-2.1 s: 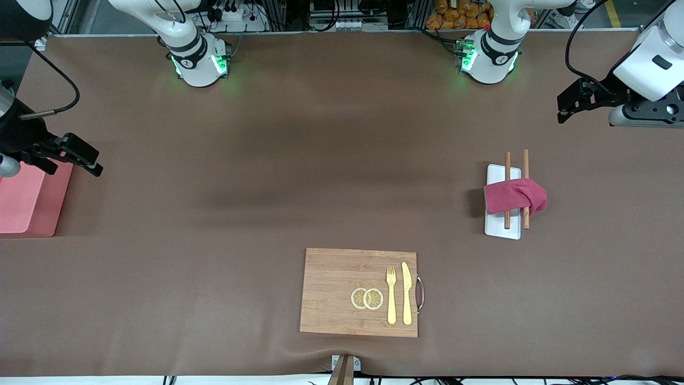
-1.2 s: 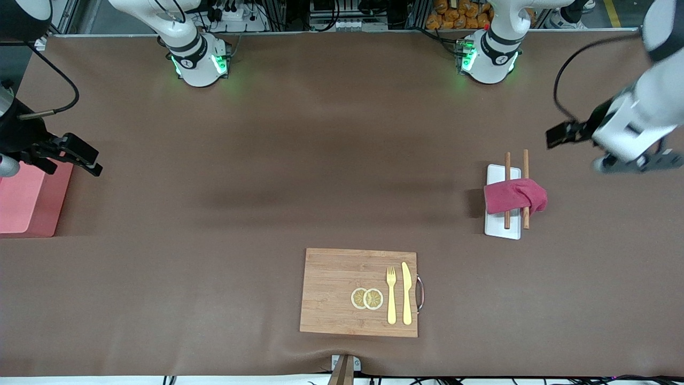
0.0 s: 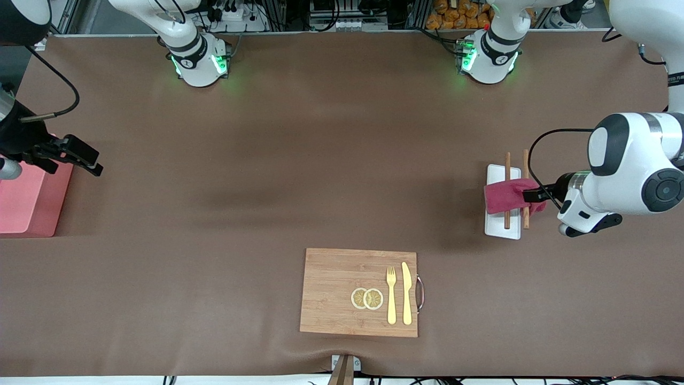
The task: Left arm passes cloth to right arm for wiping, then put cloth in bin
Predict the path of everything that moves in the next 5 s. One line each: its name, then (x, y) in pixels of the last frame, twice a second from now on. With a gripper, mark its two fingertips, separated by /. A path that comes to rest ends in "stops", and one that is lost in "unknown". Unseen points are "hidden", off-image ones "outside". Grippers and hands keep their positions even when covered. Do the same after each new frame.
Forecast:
dark pink cloth: (515, 196) (515, 196) (515, 196) (515, 195) (517, 195) (515, 194) (435, 175) (361, 157) (314, 166) (299, 163) (309, 161)
robot's left gripper: (527, 193)/(558, 184) (519, 194)/(548, 182) (522, 192)/(547, 182) (526, 188)/(530, 186) (529, 189)/(530, 188) (526, 183)/(528, 182) (439, 160)/(441, 160) (363, 140)/(364, 139) (318, 147)/(320, 147) (300, 146)/(301, 145) (300, 146)/(301, 145)
robot's right gripper: (57, 170)/(99, 172) (59, 170)/(100, 172) (59, 170)/(100, 172) (61, 170)/(102, 172) (62, 170)/(103, 172) (65, 165)/(106, 167) (96, 147)/(130, 160) (185, 130)/(204, 158) (231, 125)/(243, 161) (270, 128)/(278, 166) (298, 150)/(301, 171)

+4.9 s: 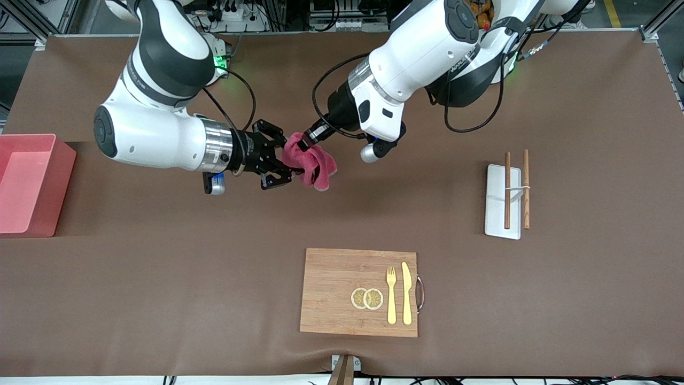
dark pink cloth: (309, 161) (307, 161) (303, 161) (291, 179) (251, 200) (146, 206) (95, 206) (134, 204) (223, 201) (270, 201) (203, 210)
robot's left gripper: (300, 146)/(302, 146) (298, 147)/(302, 144) (306, 160)/(327, 143) (424, 201)/(445, 175) (511, 218)/(534, 194) (547, 218)/(573, 197) (572, 190)/(609, 180) (562, 143)/(606, 146) (559, 123)/(605, 128) (563, 126)/(609, 129) (564, 130)/(610, 133)
robot's right gripper: (298, 147)/(302, 170) (298, 162)/(298, 164) (291, 163)/(291, 165) (278, 183)/(279, 184) (243, 207)/(244, 208) (137, 217)/(139, 217) (66, 215)/(67, 215) (118, 217)/(120, 217) (216, 219)/(217, 219) (278, 209)/(279, 210) (196, 225)/(197, 225)

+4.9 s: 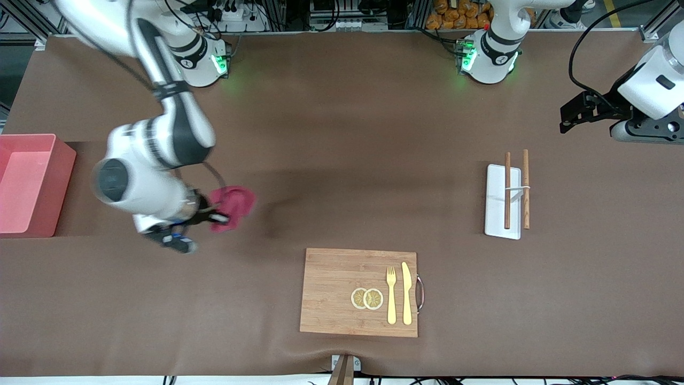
dark pink cloth: (231, 206) (117, 214) (18, 199) (18, 202) (17, 204) (17, 205) (17, 205) hidden hidden (17, 205) (17, 205)
robot's right gripper: (224, 219)/(225, 219) (110, 231)/(112, 231) outside outside (7, 216)/(23, 210) outside/(11, 202) (27, 228)/(60, 220) (119, 231)/(153, 232) (108, 205)/(143, 208) (71, 179)/(108, 183) (69, 177)/(106, 180)

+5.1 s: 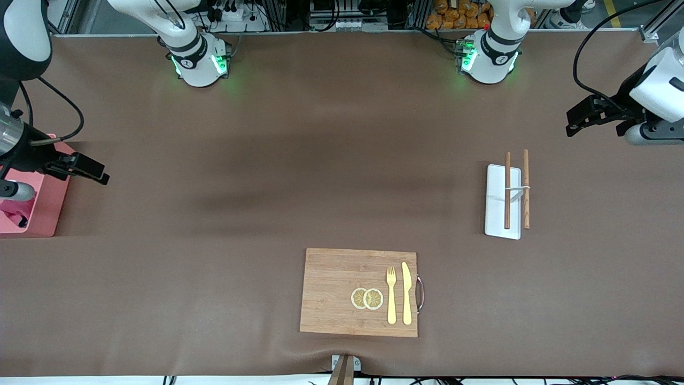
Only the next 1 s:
robot's right gripper: (67, 177)/(105, 181) (35, 171)/(79, 176) (28, 170)/(74, 174)

